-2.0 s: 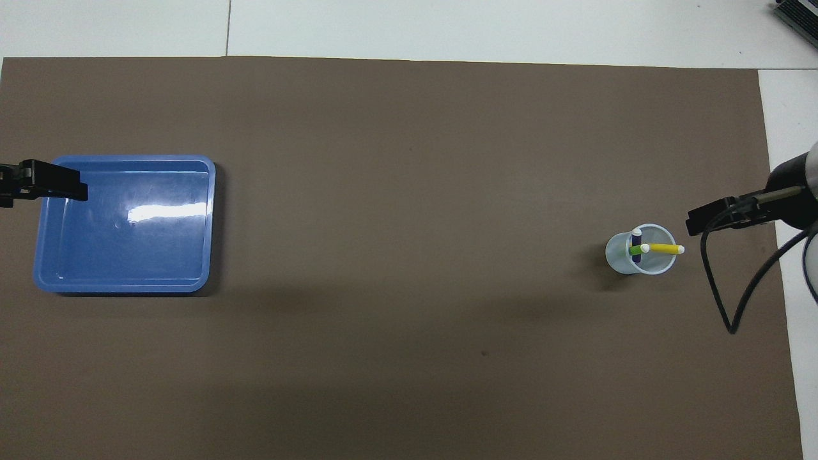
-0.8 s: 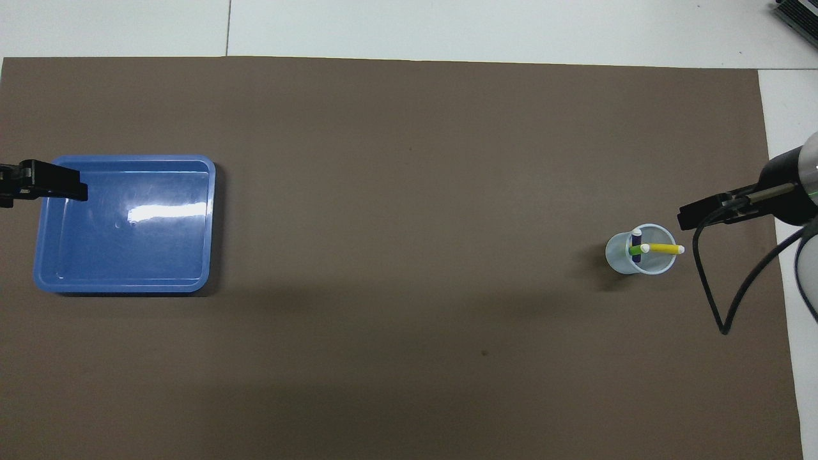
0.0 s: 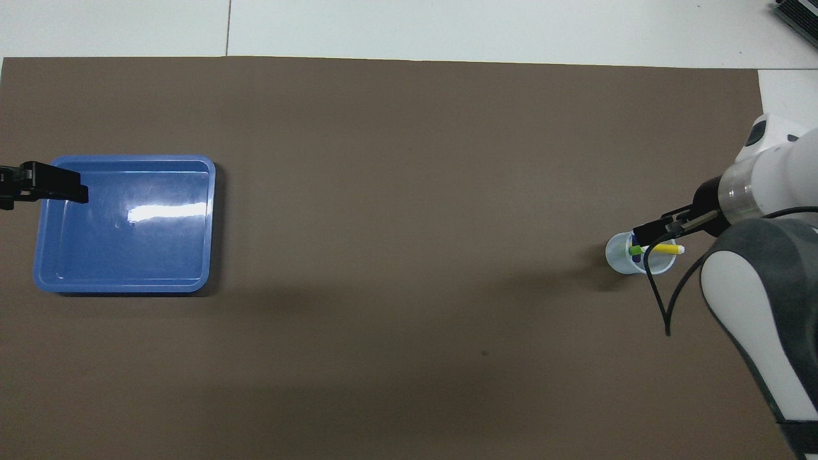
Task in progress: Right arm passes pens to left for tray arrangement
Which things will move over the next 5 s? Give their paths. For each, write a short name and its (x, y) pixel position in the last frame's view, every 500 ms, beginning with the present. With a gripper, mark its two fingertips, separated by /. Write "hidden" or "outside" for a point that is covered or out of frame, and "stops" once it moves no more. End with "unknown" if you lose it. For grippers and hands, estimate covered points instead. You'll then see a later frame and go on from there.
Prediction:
green pen: (636, 250) (636, 250) hidden hidden hidden (636, 249) (636, 248) (643, 241) (612, 229) (513, 217) (414, 209)
robot's left gripper: (80, 194)/(10, 200) (89, 191)/(20, 202) (147, 195)/(89, 213) (177, 208)/(126, 231) (194, 213)/(150, 240) (215, 205)/(175, 236) (234, 207)/(198, 238) (240, 205)/(209, 241) (248, 195)/(228, 240) (259, 165)/(256, 220) (288, 159)/(296, 217)
robot's right gripper: (692, 215)/(639, 235) (666, 229)/(622, 244) (654, 237)/(617, 249) (657, 242)/(620, 254) (646, 248)/(627, 254) (645, 251)/(635, 254) (648, 248)/(638, 251) (674, 236)/(663, 240) (636, 226)/(625, 230) (536, 218)/(526, 218) (427, 218)/(416, 215)

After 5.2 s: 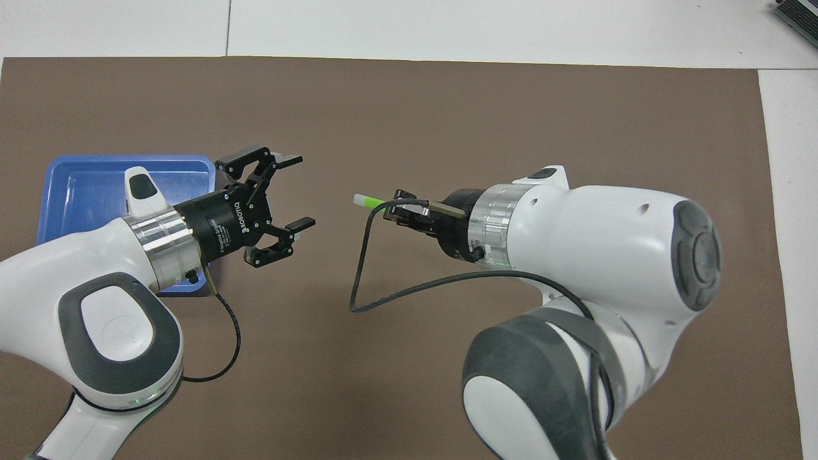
green pen: (378, 206) (345, 221) stops
robot's left gripper: (296, 157)/(309, 215) (329, 169)/(344, 222) (330, 171)/(345, 225) (341, 186)/(349, 216) (336, 189)/(343, 226) (334, 200)/(337, 219) (331, 192)/(338, 228) (330, 191)/(337, 228) (333, 191)/(340, 228) (342, 201)/(346, 224) (343, 207)/(345, 218)
robot's right gripper: (399, 216)/(388, 212) (357, 238)/(346, 233) stops

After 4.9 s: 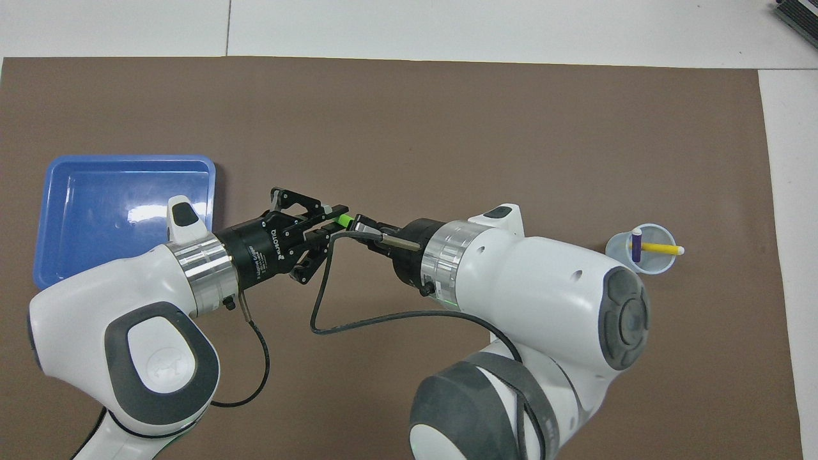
green pen: (344, 220) (337, 233) (309, 261) (256, 283) (201, 288) (164, 281) (162, 266) (168, 250) (169, 243) stops
robot's left gripper: (343, 207)/(345, 217) (347, 211)/(348, 221) (296, 247)/(292, 255) (265, 273)/(258, 278) (204, 279)/(195, 280) (176, 275)/(167, 275) (171, 258)/(162, 258) (180, 243)/(172, 243) (179, 238)/(172, 237) (173, 234)/(165, 234) (182, 234)/(160, 232)
robot's right gripper: (360, 233)/(350, 228) (392, 234)/(350, 215) (498, 226)/(450, 223) (571, 224)/(522, 245) (629, 213)/(593, 240) (631, 220)/(604, 240) (639, 222)/(614, 240) (641, 230)/(621, 244) (642, 235)/(627, 246) (639, 237)/(632, 242) (649, 238)/(642, 244)

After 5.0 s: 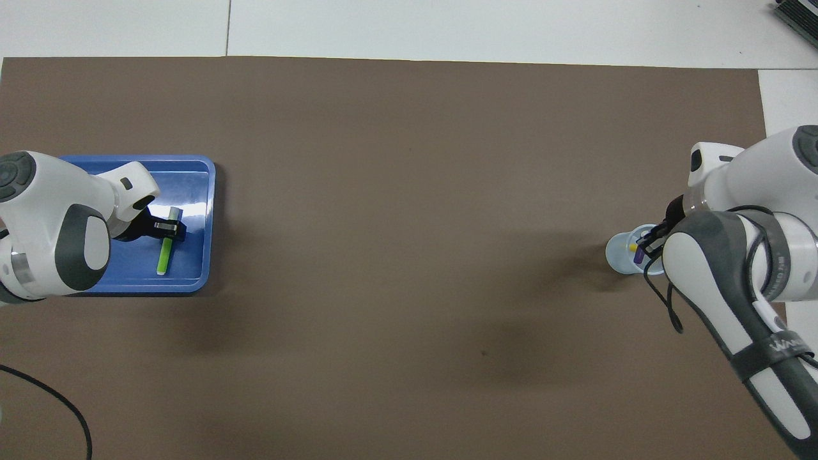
purple pen: (640, 252) (662, 248) (618, 241) (524, 241) (438, 230) (374, 218) (325, 223) (311, 229) stops
robot's left gripper: (182, 235)/(159, 232) (186, 225)/(159, 224) (178, 210)/(150, 211) (183, 173)/(158, 190) (190, 140)/(178, 173) (206, 135)/(203, 173) (244, 158)/(243, 202) (266, 180)/(264, 225) (302, 199)/(302, 248) (310, 214)/(310, 248) (309, 223)/(309, 235)
robot's right gripper: (647, 238)/(640, 244) (673, 233)/(666, 239) (632, 226)/(623, 233) (552, 223)/(543, 227) (457, 219)/(447, 220) (399, 213)/(389, 210) (339, 233)/(331, 229) (335, 235)/(327, 231) (330, 237)/(322, 234) stops

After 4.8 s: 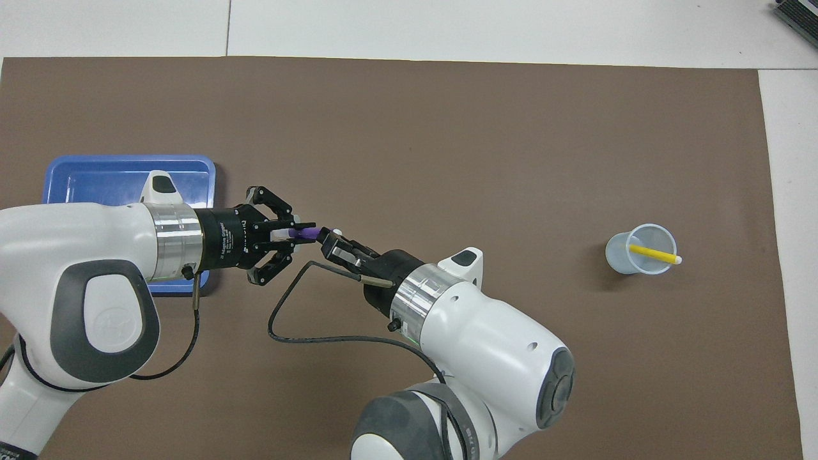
purple pen: (307, 233) (305, 233) (301, 239) (258, 256) (202, 276) (150, 278) (118, 262) (112, 251) (115, 242) (115, 237) (120, 235)
robot's left gripper: (310, 224)/(310, 236) (308, 224)/(308, 235) (307, 230)/(307, 242) (265, 242)/(262, 253) (217, 267)/(210, 275) (158, 269)/(149, 273) (123, 254)/(114, 255) (121, 243)/(112, 244) (125, 235)/(116, 236) (125, 230)/(117, 231) (130, 226)/(108, 227)
robot's right gripper: (330, 238)/(321, 235) (327, 239)/(319, 235) (346, 238)/(317, 219) (388, 233)/(346, 217) (475, 225)/(432, 233) (603, 222)/(565, 253) (674, 233)/(643, 271) (683, 259)/(659, 285) (684, 251)/(662, 275) (680, 259)/(666, 274) (676, 268)/(674, 270)

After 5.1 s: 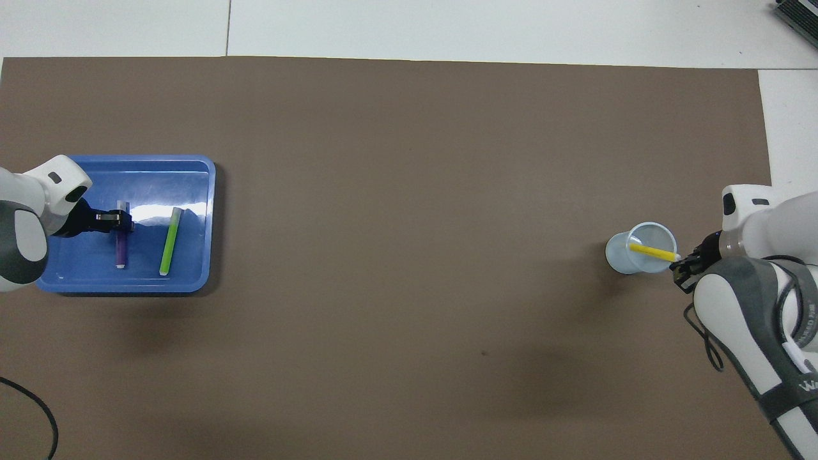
yellow pen: (652, 252) (653, 250) (652, 252) (652, 252) (652, 253) (652, 253) (655, 258) (659, 250) (564, 243) (462, 227) (403, 225)
robot's left gripper: (130, 225)/(107, 226) (129, 225)/(106, 226) (117, 215)/(88, 217) (112, 205)/(83, 212) (122, 198)/(89, 212) (130, 186)/(95, 215) (149, 176)/(119, 211) (154, 176)/(123, 213) (169, 174)/(145, 217) (217, 190)/(197, 238) (276, 187)/(261, 238)
robot's right gripper: (675, 269)/(675, 269) (687, 259)/(667, 280) (691, 252)/(672, 272) (685, 250)/(666, 265) (676, 254)/(665, 262) (674, 256)/(667, 262) (676, 260)/(669, 265) (696, 247)/(688, 254) (600, 245)/(591, 250) (490, 226)/(480, 226) (401, 244)/(391, 242)

